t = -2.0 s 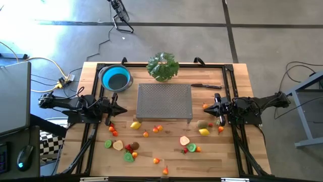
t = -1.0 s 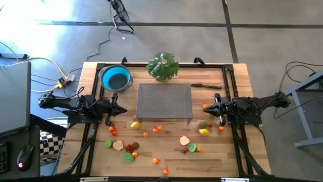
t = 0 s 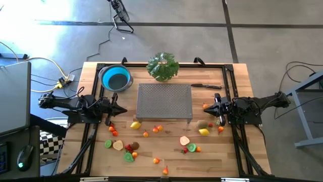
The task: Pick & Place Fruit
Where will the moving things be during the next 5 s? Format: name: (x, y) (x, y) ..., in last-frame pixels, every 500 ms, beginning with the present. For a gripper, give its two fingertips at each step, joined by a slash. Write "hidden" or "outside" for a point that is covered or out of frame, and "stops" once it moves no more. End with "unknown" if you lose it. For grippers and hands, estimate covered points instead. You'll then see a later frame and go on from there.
robot's left gripper: (128, 112)/(128, 112) (128, 112)/(128, 112) (128, 111)/(128, 111) (127, 111)/(127, 111) (127, 107)/(127, 107) (127, 107)/(127, 107) (127, 106)/(127, 106) (127, 105)/(127, 105) (127, 102)/(127, 102) stops
robot's right gripper: (204, 110)/(204, 110) (204, 110)/(204, 110) (204, 111)/(204, 111) (204, 111)/(204, 111) (206, 98)/(206, 98) (204, 97)/(204, 97) (203, 94)/(203, 94) (205, 89)/(205, 89) (204, 88)/(204, 88) (202, 90)/(204, 87) (202, 92)/(210, 87)

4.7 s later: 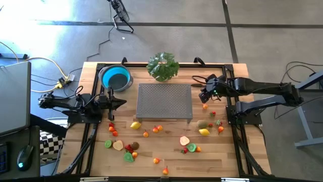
robot's right gripper: (201, 90)/(206, 86) (201, 93)/(210, 87) (201, 97)/(210, 94) (201, 101)/(210, 100) (200, 106)/(208, 106) (200, 107)/(209, 106) (200, 106)/(208, 106) (202, 106)/(207, 106) (203, 106)/(206, 106) (202, 106)/(205, 105) (201, 100)/(204, 100)

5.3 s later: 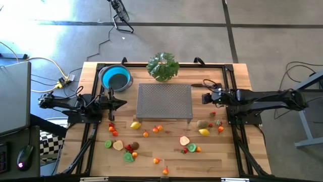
small orange-red toy pear: hidden (201, 84) (199, 78) (196, 79) (192, 81) (187, 83) (182, 85) (178, 87) (177, 86) (182, 85) (191, 86)
robot's left gripper: (127, 103)/(127, 103) (127, 103)/(127, 103) (127, 101)/(127, 102) (125, 94)/(126, 99) (124, 91)/(125, 97) (128, 90)/(129, 95) (132, 89)/(134, 95) (134, 90)/(136, 95) (134, 90)/(136, 95) (129, 87)/(131, 92) (128, 87)/(130, 92)
robot's right gripper: (202, 96)/(204, 96) (198, 83)/(200, 82) (196, 78)/(198, 76) (192, 79)/(194, 78) (190, 81)/(192, 79) (180, 85)/(181, 82) (174, 87)/(175, 84) (174, 88)/(175, 85) (174, 88)/(175, 85) (178, 85)/(180, 82) (189, 85)/(192, 84)

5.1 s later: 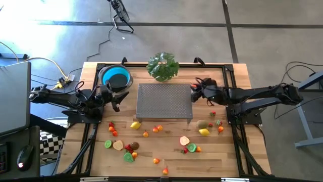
robot's left gripper: (128, 87)/(130, 92) (128, 87)/(130, 92) (128, 87)/(130, 92) (128, 87)/(130, 93) (128, 87)/(130, 93) (128, 87)/(130, 93) (128, 87)/(130, 93) (128, 89)/(130, 94) (122, 85)/(125, 90) (119, 93)/(122, 98) (119, 94)/(122, 99)
robot's right gripper: (191, 87)/(194, 85) (201, 90)/(204, 90) (203, 96)/(206, 95) (206, 99)/(209, 99) (205, 100)/(210, 99) (205, 98)/(209, 97) (205, 92)/(205, 92) (202, 86)/(202, 85) stops

